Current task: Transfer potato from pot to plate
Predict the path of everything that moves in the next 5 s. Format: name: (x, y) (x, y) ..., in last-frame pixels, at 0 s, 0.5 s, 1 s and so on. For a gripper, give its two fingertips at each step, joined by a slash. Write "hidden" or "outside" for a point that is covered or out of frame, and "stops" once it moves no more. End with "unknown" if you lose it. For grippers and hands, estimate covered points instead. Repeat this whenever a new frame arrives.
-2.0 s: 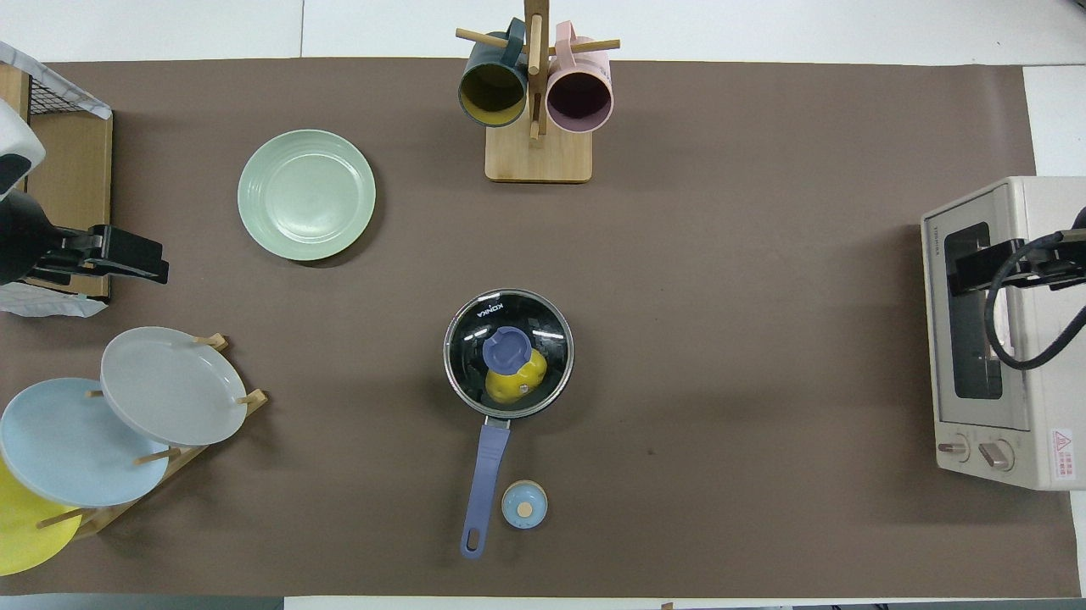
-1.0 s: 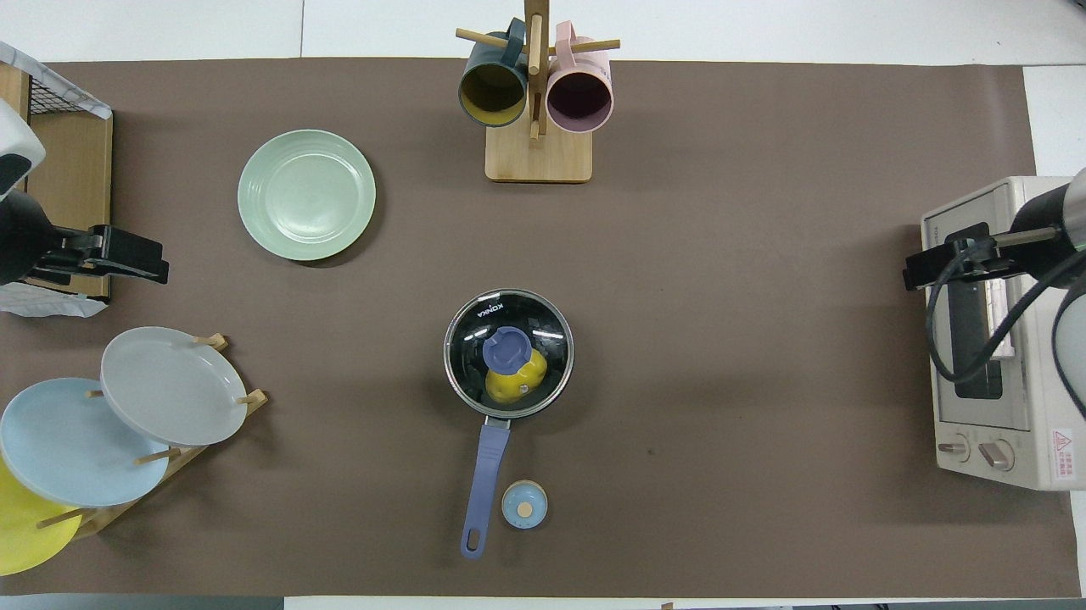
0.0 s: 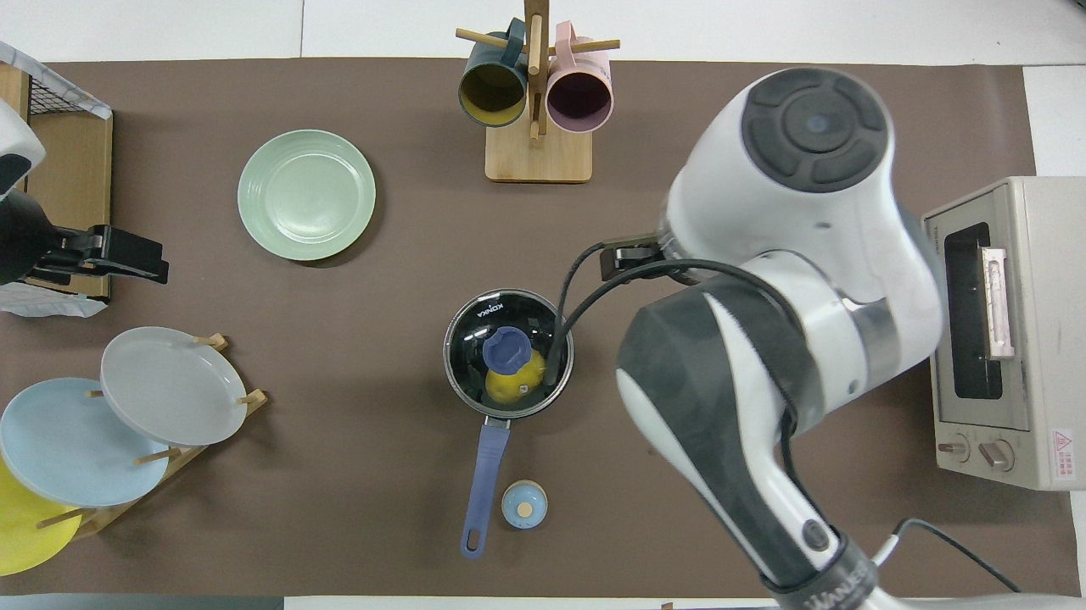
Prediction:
glass lid with blue knob: (507, 352) (507, 352) (507, 352) (507, 352) (536, 347) (599, 334) (753, 327) (853, 329) (863, 321) (825, 260) (814, 271)
robot's left gripper: (157, 271)/(64, 272) (157, 271)/(64, 272) (157, 271)/(64, 272) (157, 271)/(64, 273) (157, 271)/(64, 273) (159, 270)/(66, 272) (183, 275)/(91, 272) (288, 280)/(199, 271) (466, 332)/(386, 336) (542, 354)/(477, 362) (536, 366)/(473, 375)
robot's right gripper: (706, 266)/(626, 274) (571, 308)/(497, 314) (531, 337)/(463, 344) (537, 340)/(477, 346) (533, 340)/(491, 345) (624, 317)/(578, 326) (797, 298)/(744, 314) (918, 306)/(863, 324) (888, 280)/(845, 298) (852, 235)/(815, 253) (841, 250)/(805, 268)

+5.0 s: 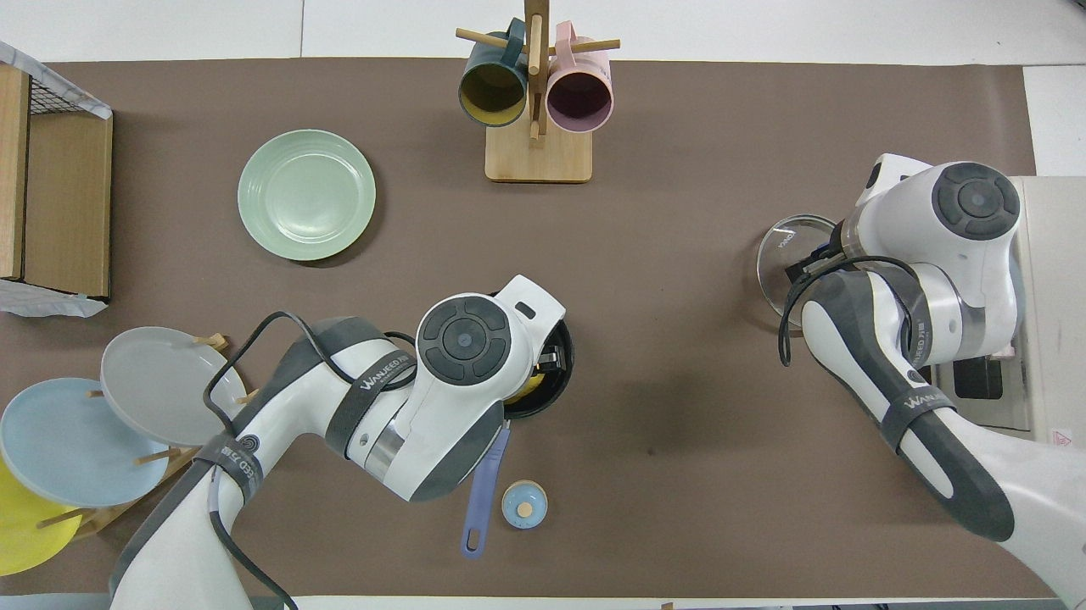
yellow potato: (516, 373) (516, 373) hidden hidden hidden (499, 349) (401, 269) (297, 196) (291, 168) (299, 174) (300, 172)
robot's left gripper: (536, 365)/(473, 375) (541, 363)/(480, 378) (544, 367)/(486, 381) (539, 367)/(491, 378) (540, 358)/(491, 370) (517, 326)/(463, 338) (403, 230)/(346, 243) (305, 174)/(257, 196) (300, 142)/(270, 180) (301, 148)/(285, 192) (298, 138)/(279, 195)
robot's right gripper: (840, 250)/(805, 268) (891, 237)/(827, 265) (1029, 259)/(937, 287) (1059, 290)/(961, 309) (1073, 290)/(975, 306) (1084, 281)/(986, 295) (1079, 280)/(981, 294) (1078, 280)/(980, 294) (1069, 279)/(972, 294) stops

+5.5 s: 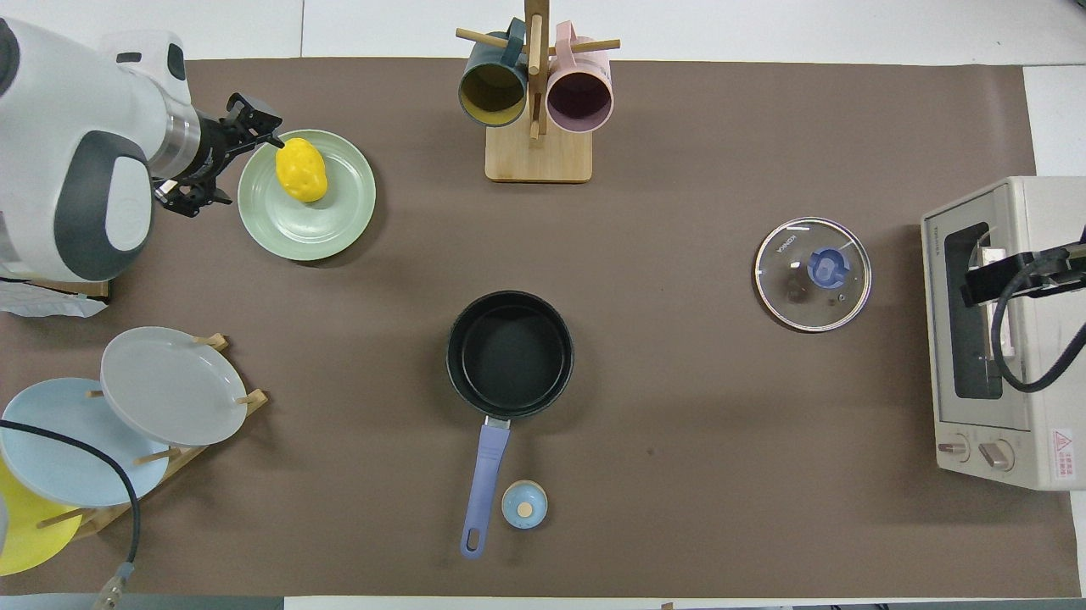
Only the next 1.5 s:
robot's left gripper: (266, 144)/(211, 191) (180, 188)/(92, 192) (148, 228)/(53, 226) (135, 264)/(37, 262)

